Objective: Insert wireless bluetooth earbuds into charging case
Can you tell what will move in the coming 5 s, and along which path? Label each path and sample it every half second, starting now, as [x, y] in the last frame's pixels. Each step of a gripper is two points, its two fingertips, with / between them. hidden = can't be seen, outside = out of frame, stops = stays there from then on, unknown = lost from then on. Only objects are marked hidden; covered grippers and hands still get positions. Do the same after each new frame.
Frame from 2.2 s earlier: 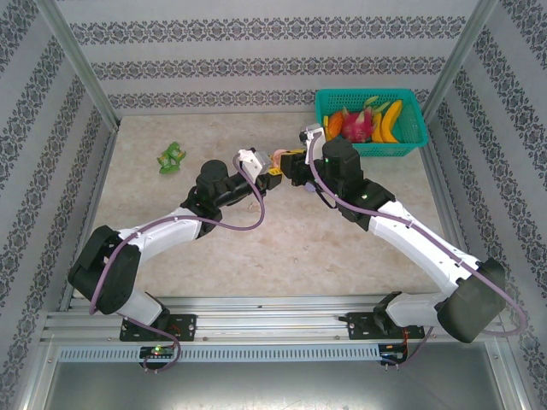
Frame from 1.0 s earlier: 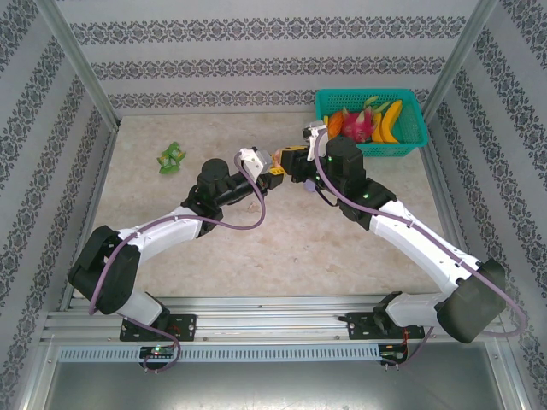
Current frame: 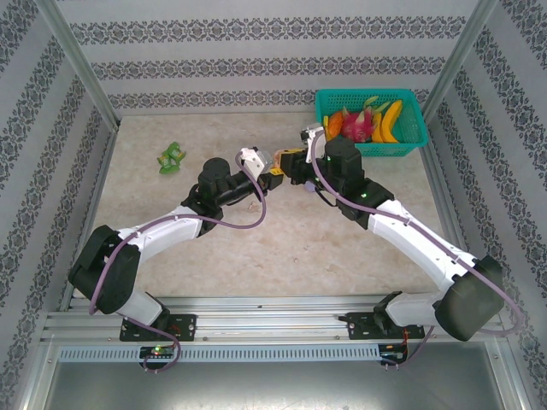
pink round charging case: [281, 159] [281, 159] [281, 157] hidden [252, 155] [229, 153] [212, 151] [206, 150] stops
pink wireless earbud: [279, 158] hidden hidden hidden [251, 158] [229, 156] [212, 154] [206, 153] stops
robot's left gripper: [284, 162]/[288, 167] [284, 163]/[288, 167] [284, 161]/[288, 166] [283, 160]/[287, 165] [261, 160]/[265, 164] [228, 156]/[233, 159] [213, 152]/[218, 154] [207, 151]/[213, 153] stops
robot's right gripper: [279, 153]/[282, 151] [275, 157]/[283, 154] [270, 155]/[283, 151] [274, 149]/[288, 146] [295, 142]/[311, 145] [267, 185]/[283, 192] [244, 185]/[259, 191] [243, 195]/[257, 200] [246, 199]/[257, 203] [246, 202]/[256, 205] [247, 203]/[255, 204]

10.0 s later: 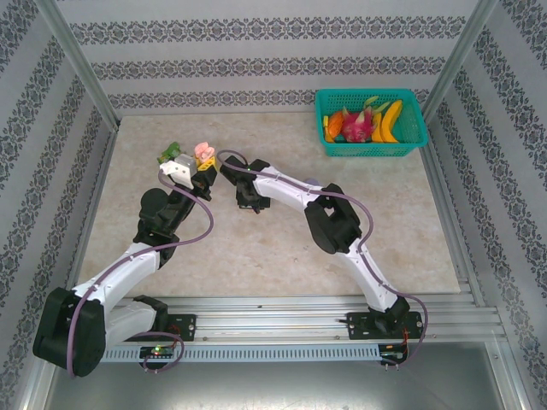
pink round charging case: [203, 153] [202, 154] [208, 160] [227, 167] [250, 159] [268, 153] [271, 156] stops
pink wireless earbud: [203, 155] [202, 156] [208, 163] [226, 169] [248, 161] [265, 155] [268, 158] [268, 159] stops
robot's left gripper: [207, 154]/[213, 157] [206, 155]/[211, 157] [210, 161]/[215, 164] [231, 169]/[235, 173] [254, 162]/[257, 166] [271, 156]/[273, 161] [276, 161]/[279, 166] stops
robot's right gripper: [250, 203]/[255, 203] [257, 200]/[262, 200] [265, 183]/[270, 184] [282, 149]/[288, 149] [285, 133]/[291, 133] [276, 143]/[281, 142] [277, 147]/[283, 145] [283, 145]/[289, 143] [277, 147]/[282, 146] [275, 150]/[280, 149] [274, 150]/[279, 149]

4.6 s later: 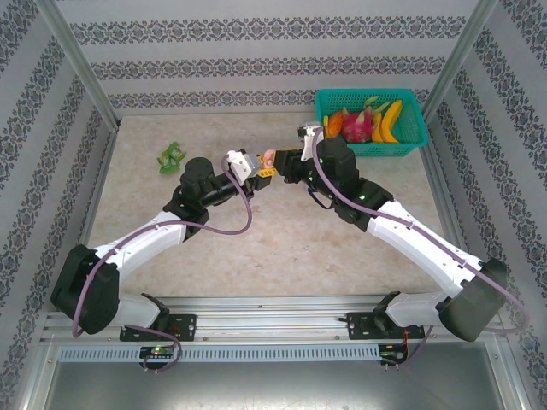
pink round charging case: [272, 159] [272, 159] [272, 160] [271, 159] [271, 159] [273, 162] [277, 168] [281, 175] [285, 180] hidden [270, 192]
robot's left gripper: [273, 162]/[276, 167] [273, 161]/[276, 167] [273, 162]/[276, 168] [272, 162]/[276, 167] [272, 162]/[276, 167] [276, 165]/[279, 171] [280, 170]/[283, 175] [281, 167]/[284, 172] [283, 190]/[287, 190] [277, 194]/[281, 194] [262, 192]/[283, 187]
robot's right gripper: [274, 150]/[280, 149] [274, 151]/[279, 150] [273, 154]/[278, 154] [272, 151]/[284, 150] [277, 141]/[291, 142] [291, 126]/[303, 129] [272, 145]/[280, 146] [297, 156]/[306, 158] [321, 179]/[332, 183] [325, 178]/[338, 183] [328, 172]/[346, 180]

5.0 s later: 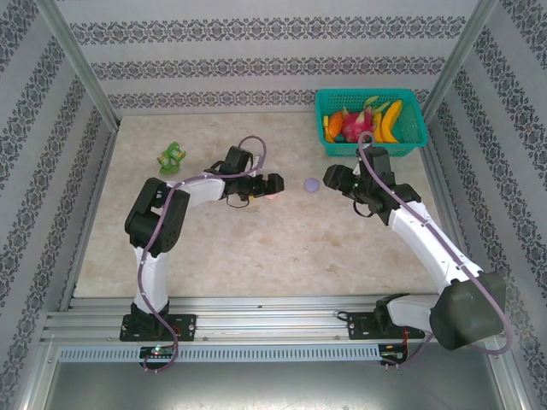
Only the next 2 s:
robot's left gripper: [261, 192]/[282, 187] [212, 161]/[239, 162] [163, 194]/[194, 196] [164, 197]/[193, 198] [166, 192]/[194, 193]
robot's right gripper: [328, 172]/[346, 180] [348, 171]/[377, 181] [372, 185]/[402, 193] [363, 192]/[393, 196] [355, 182]/[384, 183]

